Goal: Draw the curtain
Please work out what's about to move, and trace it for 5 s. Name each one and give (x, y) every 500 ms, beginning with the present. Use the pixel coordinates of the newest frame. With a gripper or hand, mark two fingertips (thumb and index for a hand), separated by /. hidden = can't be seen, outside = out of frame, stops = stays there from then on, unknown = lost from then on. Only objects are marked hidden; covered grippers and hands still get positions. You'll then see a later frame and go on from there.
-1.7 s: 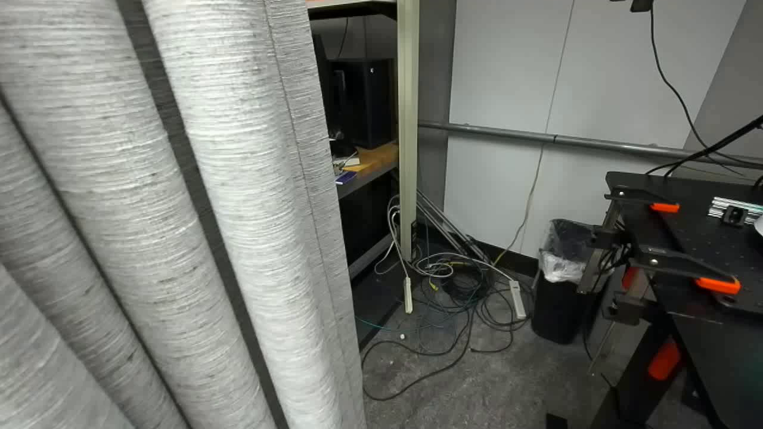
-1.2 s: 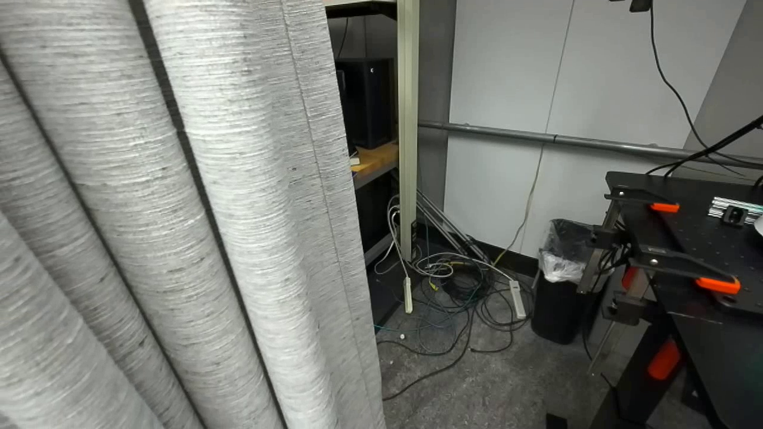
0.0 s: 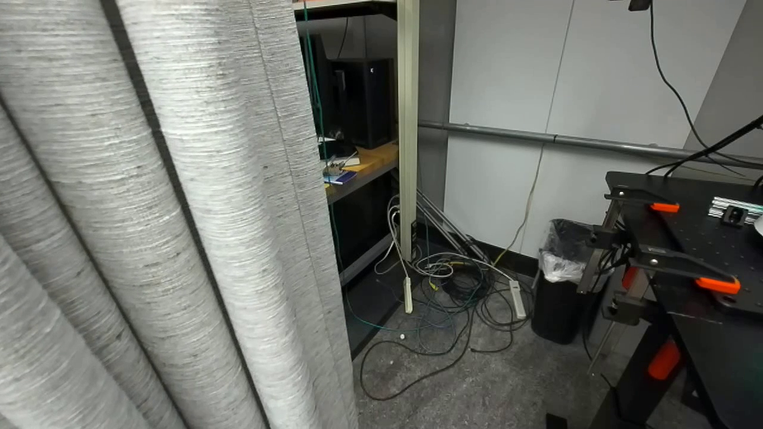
black robot gripper: (615, 0)/(638, 8) (570, 5)/(594, 17) (526, 11)/(550, 25) (467, 13)/(484, 22) (424, 17)/(442, 25) (405, 17)/(424, 27) (386, 18)/(407, 29) (352, 12)/(372, 21) (310, 6)/(328, 14) (308, 20)/(328, 32) (315, 19)/(338, 34)

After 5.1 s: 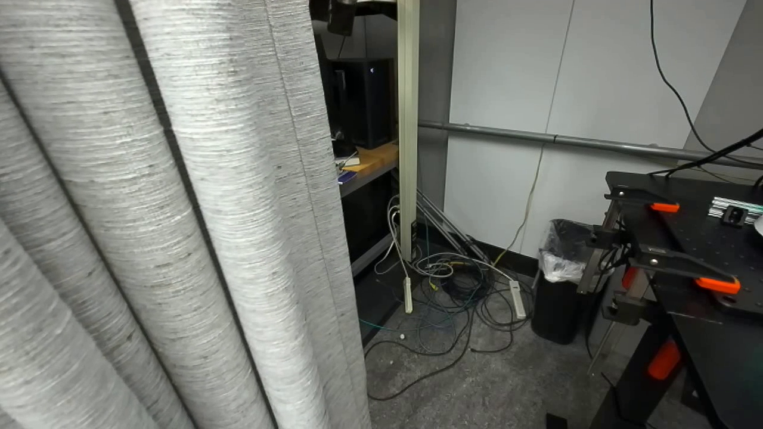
grey textured curtain: (172, 219) (171, 219) (170, 219) (170, 219) (163, 221) (154, 223) (151, 223) stops

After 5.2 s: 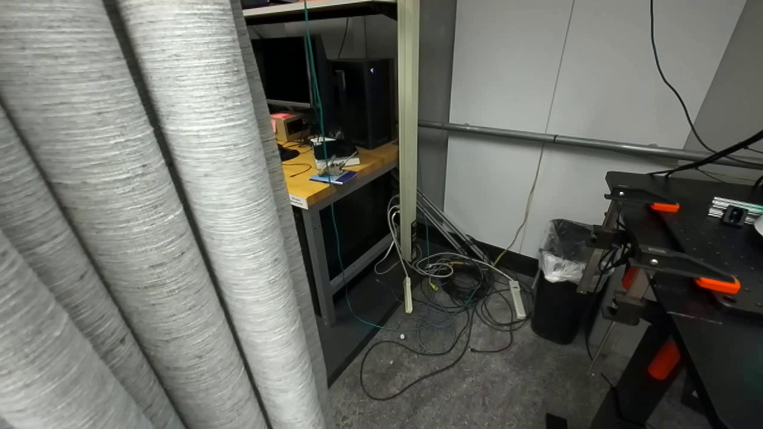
grey textured curtain: (147, 223) (147, 223) (147, 223) (147, 223) (147, 223) (155, 221) (178, 217) (203, 215) (229, 213) (251, 211) (258, 211)
black robot gripper: outside outside outside outside outside (242, 24)/(248, 28) (306, 13)/(314, 18) (376, 12)/(382, 17) (445, 11)/(451, 15) (506, 10)/(510, 13) (531, 5)/(535, 8)

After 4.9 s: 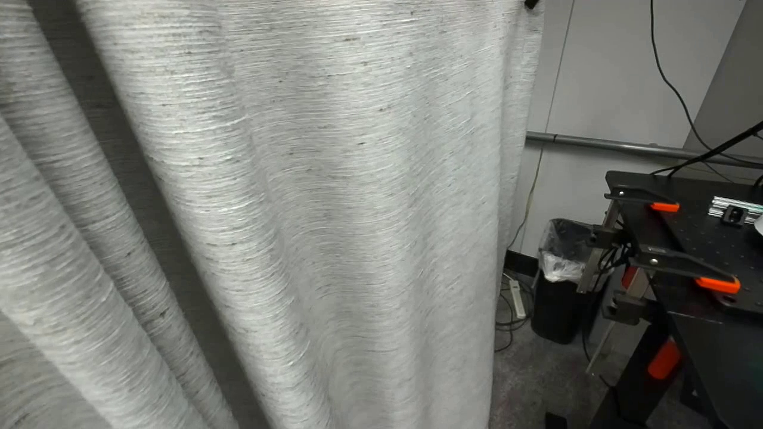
grey textured curtain: (256, 211) (266, 208) (274, 207) (256, 211) (244, 213) (238, 212) (229, 212) stops
black robot gripper: (527, 5)/(531, 8) (558, 6)/(563, 8) (581, 0)/(584, 1) (522, 14)/(526, 17) outside outside outside outside outside outside outside

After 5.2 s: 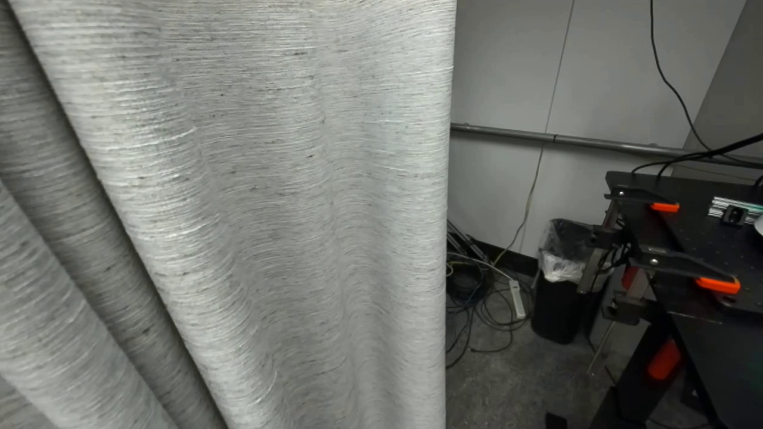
grey textured curtain: (224, 213) (224, 213) (223, 213) (220, 213) (221, 213) (226, 212) (229, 212) (230, 212) (231, 212) (245, 209) (261, 208)

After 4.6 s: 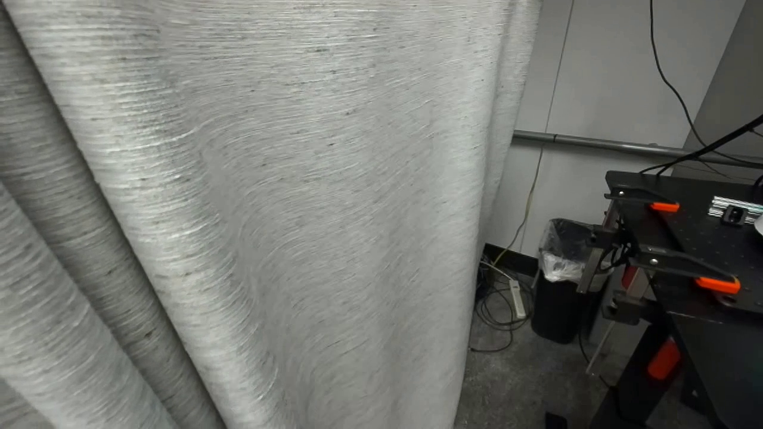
grey textured curtain: (248, 209) (264, 208) (267, 209) (258, 212) (237, 216) (236, 210) (247, 206) (263, 205) (275, 204) (265, 208) (258, 212)
human hand: outside outside outside (700, 60)/(681, 74) (719, 56)/(702, 75) (740, 55)/(724, 73) (752, 55)/(737, 74) outside outside (742, 82)/(724, 100) (747, 84)/(730, 102)

